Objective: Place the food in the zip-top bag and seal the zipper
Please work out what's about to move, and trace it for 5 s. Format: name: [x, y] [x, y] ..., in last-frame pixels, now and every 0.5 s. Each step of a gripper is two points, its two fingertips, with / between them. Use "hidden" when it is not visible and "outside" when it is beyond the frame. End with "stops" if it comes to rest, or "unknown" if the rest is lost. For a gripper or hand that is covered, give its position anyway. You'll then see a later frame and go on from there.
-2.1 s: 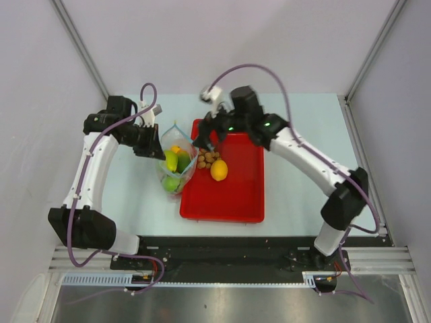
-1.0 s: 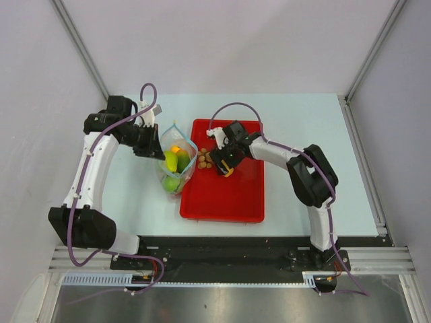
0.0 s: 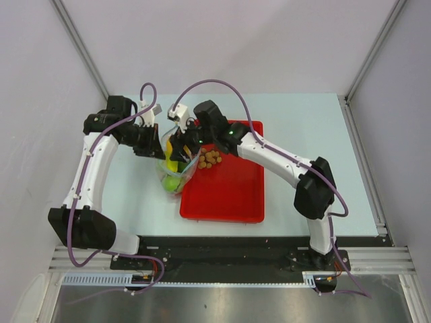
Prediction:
clear zip-top bag: [177, 162] [177, 161] [177, 161] [174, 162] [171, 164] [169, 164] [168, 166] [166, 170] [164, 173] stops
yellow lemon: [187, 152] [187, 154] [186, 156] [183, 160] [180, 164] [179, 166] [177, 167] [174, 170] [173, 173] [173, 175] [173, 177]
light green pear: [172, 159] [171, 160] [171, 162] [166, 162] [163, 162] [162, 163] [161, 164] [158, 165] [156, 167] stops
small orange fruit: hidden hidden [177, 151] [179, 152] [180, 153] [179, 153] [178, 156] [178, 159] stops
round green fruit: [172, 182] [172, 182] [171, 182] [168, 184] [166, 184] [165, 185] [163, 187] [161, 189] [161, 191] stops
robot's left gripper: [165, 158]/[165, 158] [166, 158]/[166, 158] [165, 157]/[165, 157] [161, 152]/[164, 152] [162, 146]/[171, 146] [144, 125]/[165, 129] [160, 139]/[175, 139] [166, 144]/[181, 143] [170, 148]/[170, 148] stops
robot's right gripper: [171, 158]/[179, 143] [174, 150]/[185, 131] [192, 148]/[202, 139] [184, 153]/[184, 153] [181, 156]/[181, 156] [182, 156]/[182, 156] [180, 158]/[180, 158] [169, 160]/[169, 160] [173, 154]/[179, 148] [193, 154]/[195, 141] [181, 156]/[182, 140]

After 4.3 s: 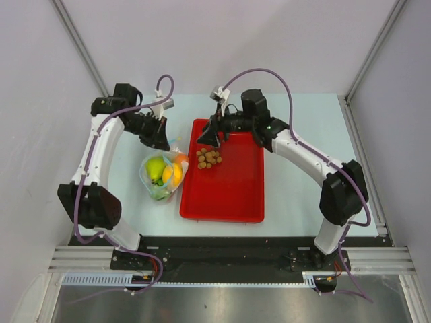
robot's left gripper: [170, 149]/[170, 149] [170, 150]/[170, 150] [170, 151]/[170, 151] [169, 152]/[169, 152] [173, 144]/[179, 157] [174, 148]/[174, 149] [173, 155]/[173, 155] [173, 155]/[173, 155] [172, 153]/[172, 153] [171, 154]/[171, 154] [169, 151]/[169, 151]
robot's right gripper: [196, 142]/[201, 131] [183, 160]/[184, 143] [178, 154]/[179, 139] [177, 147]/[177, 147] [179, 149]/[179, 149] [179, 147]/[179, 146] [181, 151]/[181, 142] [182, 149]/[182, 146] [182, 157]/[182, 148] [180, 157]/[180, 143] [186, 164]/[184, 147]

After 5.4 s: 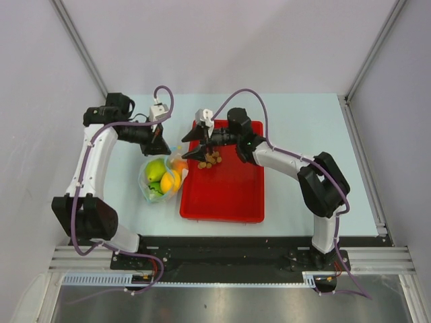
robot's left gripper: [171, 152]/[171, 152] [172, 153]/[172, 153] [176, 143]/[179, 150] [179, 142]/[181, 148] [181, 146]/[181, 147] [175, 149]/[175, 149] [173, 152]/[173, 153] [173, 152]/[173, 152] [172, 149]/[172, 150] [166, 159]/[166, 160] [166, 151]/[167, 151]
robot's right gripper: [182, 157]/[181, 142] [178, 151]/[178, 151] [178, 151]/[178, 151] [179, 150]/[179, 150] [180, 149]/[180, 149] [181, 149]/[181, 149] [181, 151]/[181, 144] [178, 152]/[178, 144] [176, 143]/[176, 143] [183, 111]/[183, 111] [185, 147]/[186, 129]

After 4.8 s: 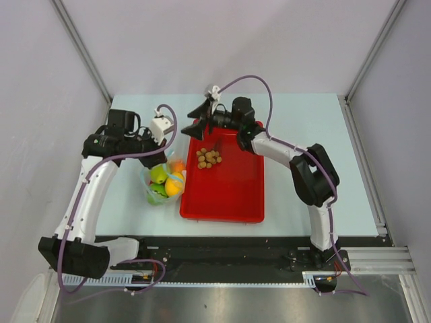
yellow lemon: [174, 184] [172, 178] [173, 176] [171, 173] [171, 173] [171, 173] stops
light green pear: [159, 173] [157, 168] [159, 166] [156, 163] stops
round green fruit: [156, 195] [155, 190] [155, 189] [154, 186] stops
robot's left gripper: [166, 159]/[166, 159] [169, 145]/[169, 145] [173, 147]/[173, 147] [173, 138]/[176, 142] [174, 139]/[175, 140] [173, 141]/[173, 141] [166, 151]/[166, 151] [165, 152]/[165, 152] [169, 150]/[169, 150] stops
robot's right gripper: [181, 131]/[187, 116] [179, 155]/[177, 135] [176, 143]/[176, 142] [176, 137]/[176, 137] [176, 134]/[176, 134] [176, 131]/[176, 131] [181, 122]/[181, 122] [180, 146]/[182, 126] [174, 153]/[172, 133] [170, 157]/[168, 140] [168, 150]/[168, 150]

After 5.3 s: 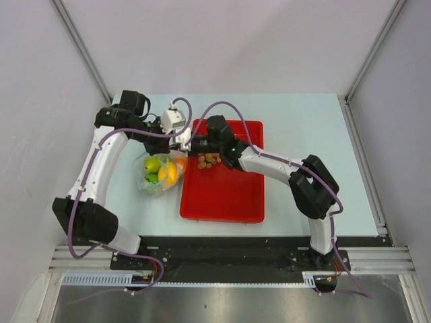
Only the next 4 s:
clear zip-top bag: [160, 170] [165, 163] [167, 153] [167, 142] [168, 137] [166, 135] [165, 160] [167, 166] [170, 166]
yellow lemon: [168, 173] [172, 163] [175, 154] [174, 145] [174, 141] [171, 140] [171, 162] [175, 168] [180, 168]
light green pear: [153, 164] [159, 156] [162, 145] [162, 132] [163, 127] [161, 125] [158, 150] [161, 157] [167, 157]
small orange fruit: [179, 164] [183, 152] [186, 143] [188, 137] [189, 134] [188, 135] [182, 153] hidden hidden
round green fruit: [152, 184] [155, 175] [157, 165] [156, 154] [155, 148] [152, 147] [154, 172] [158, 179] [162, 180]
robot's left gripper: [169, 151]/[169, 151] [167, 143]/[167, 143] [164, 147]/[164, 147] [146, 149]/[146, 149] [140, 152]/[140, 153] [134, 144]/[134, 144] [140, 180]/[141, 180] [163, 182]/[167, 188] [157, 146]/[172, 163]
robot's right gripper: [170, 146]/[170, 146] [171, 133]/[171, 133] [183, 123]/[183, 123] [189, 116]/[189, 116] [188, 115]/[188, 115] [185, 115]/[185, 115] [177, 138]/[177, 138] [187, 142]/[192, 128] [203, 124]/[213, 106]

